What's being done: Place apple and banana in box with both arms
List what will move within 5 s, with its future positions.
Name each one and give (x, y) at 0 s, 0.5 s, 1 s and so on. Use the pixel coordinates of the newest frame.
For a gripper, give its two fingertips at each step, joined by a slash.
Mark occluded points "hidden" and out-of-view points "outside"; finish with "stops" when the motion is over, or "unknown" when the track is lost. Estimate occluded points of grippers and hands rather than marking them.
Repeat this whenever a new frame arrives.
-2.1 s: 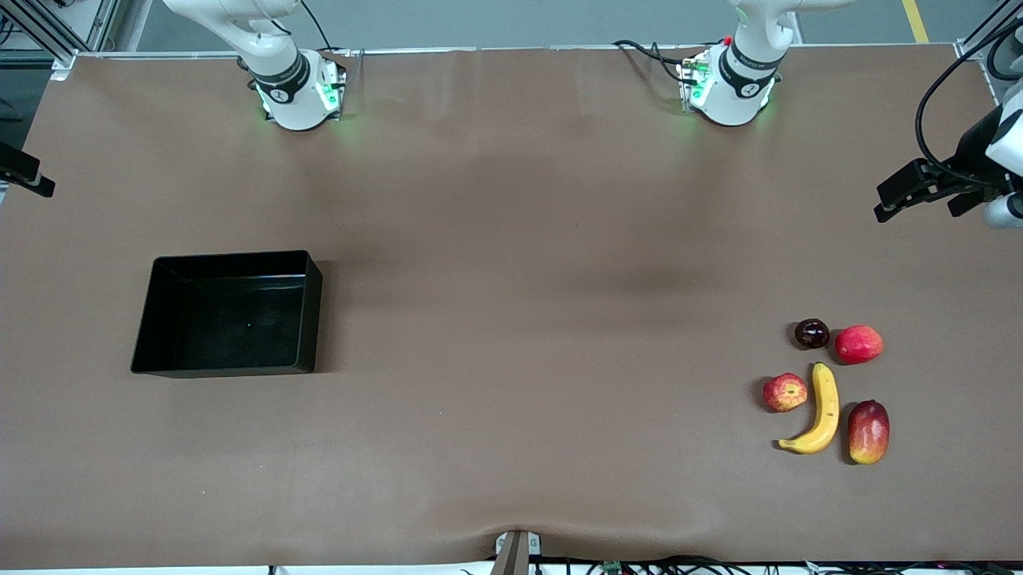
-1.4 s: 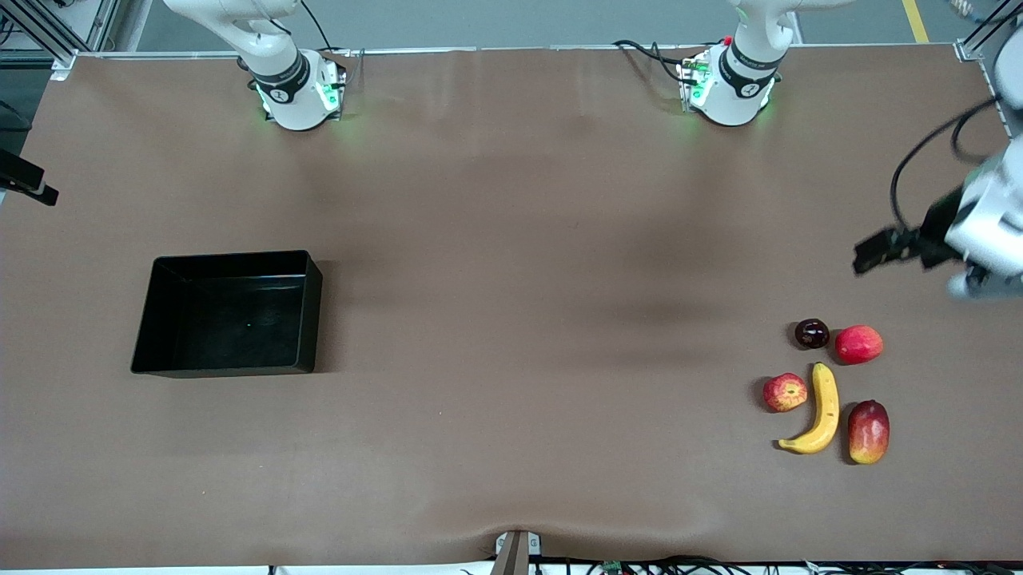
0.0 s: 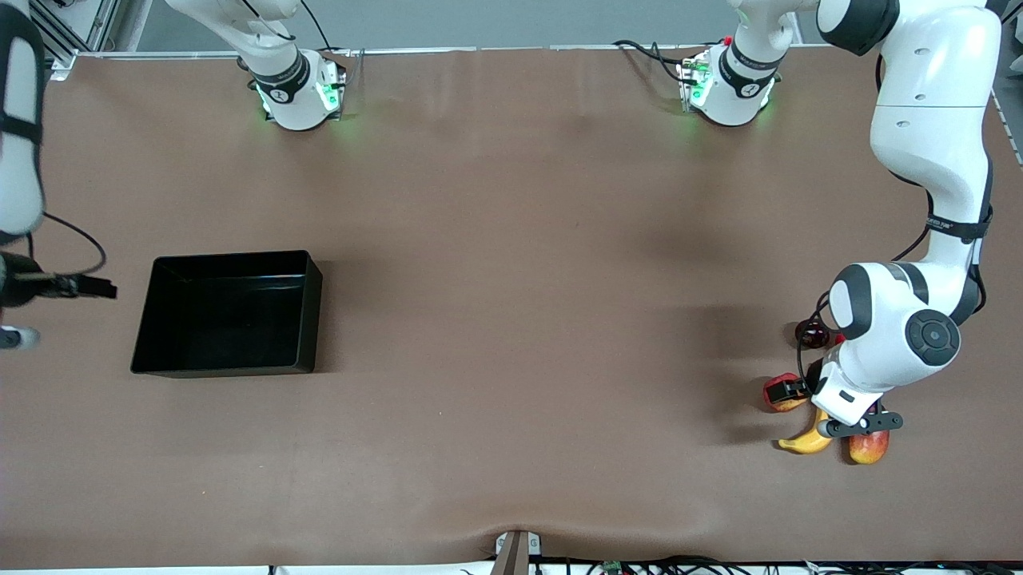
black box: (229, 313) (229, 313) (229, 313) (229, 313) (231, 312) (278, 311) (345, 309) (437, 310) (513, 315) (540, 313) (545, 316)
red-yellow apple: (785, 391) (788, 393) (806, 388) (827, 346) (811, 327) (793, 312) (779, 300) (776, 295) stops
robot's left gripper: (772, 400)/(815, 394) (777, 398)/(806, 393) (794, 393)/(828, 390) (813, 347)/(852, 347) (795, 326)/(835, 326) (772, 309)/(812, 308) (761, 302)/(801, 301) (759, 296)/(799, 295) stops
robot's right gripper: (57, 294)/(112, 295) (95, 327)/(143, 325) (120, 324)/(155, 322) (148, 320)/(151, 320) (146, 320)/(149, 320) (182, 320)/(184, 319) (260, 321)/(263, 321) (351, 315)/(354, 314) (438, 311)/(441, 311) (464, 310)/(466, 310) (438, 320)/(467, 322)

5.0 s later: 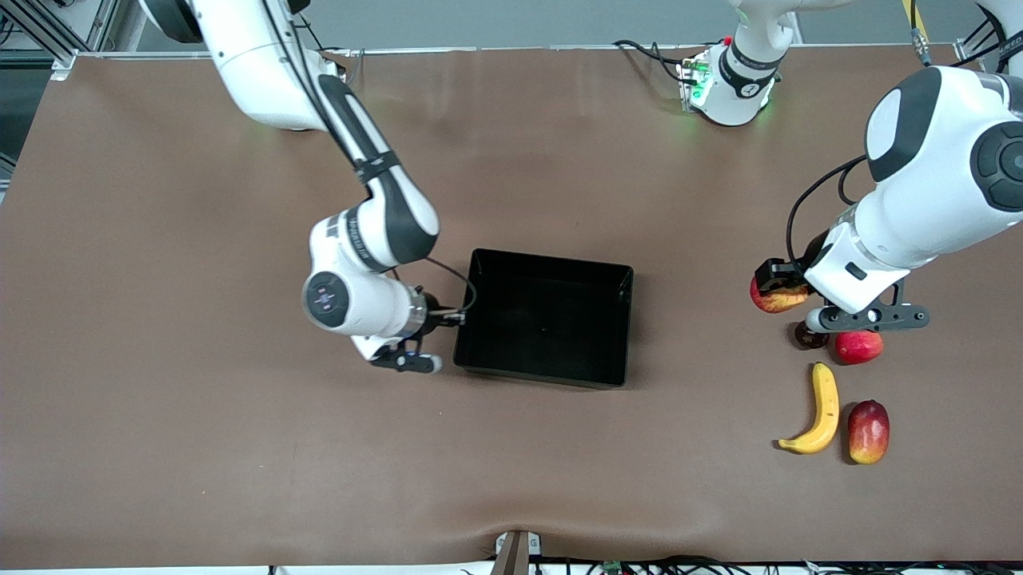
red-yellow apple: (778, 291) (778, 290) (756, 289) (721, 288) (660, 291) hidden hidden (582, 305) stops
robot's left gripper: (762, 291)/(803, 290) (762, 291)/(802, 290) (757, 290)/(797, 289) (710, 291)/(748, 288) (610, 298)/(644, 291) (573, 313)/(604, 307) (567, 313)/(600, 306) (590, 343)/(637, 331) (699, 375)/(749, 368) (785, 403)/(835, 406) (799, 412)/(845, 419)
robot's right gripper: (440, 320)/(468, 322) (320, 346)/(367, 353) (159, 317)/(208, 325) (26, 274)/(87, 264) (1, 190)/(65, 186) (3, 192)/(70, 189) outside/(50, 186) outside/(61, 185) outside/(66, 186) outside/(65, 189) outside/(51, 187)

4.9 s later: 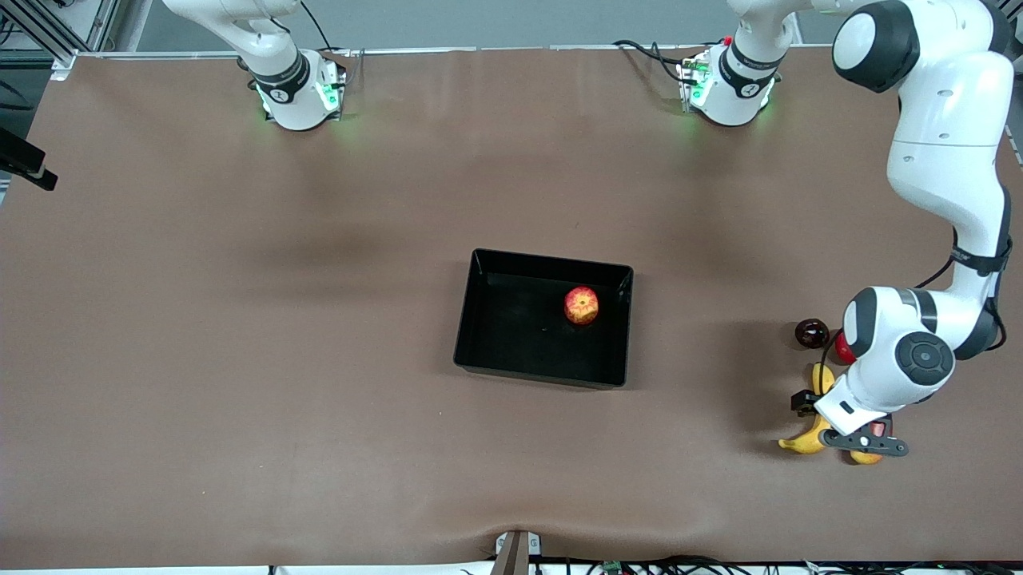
yellow banana: (817, 410) (802, 412) (788, 413) (694, 380) (562, 324) (528, 316) (518, 317) stops
robot's left gripper: (801, 413)/(848, 420) (812, 420)/(831, 423) (791, 423)/(810, 426) (693, 384)/(712, 387) (559, 324)/(577, 326) (517, 314)/(532, 316) (521, 320)/(537, 322) (551, 343)/(599, 342) (699, 329)/(760, 318) (807, 297)/(874, 287) (849, 240)/(916, 233)
robot's right gripper: outside/(53, 188) outside/(38, 188) outside/(37, 188) outside/(38, 189) outside/(38, 189) outside/(36, 189) outside/(36, 189) outside/(35, 189) outside/(29, 188) outside/(33, 188) outside/(64, 186)

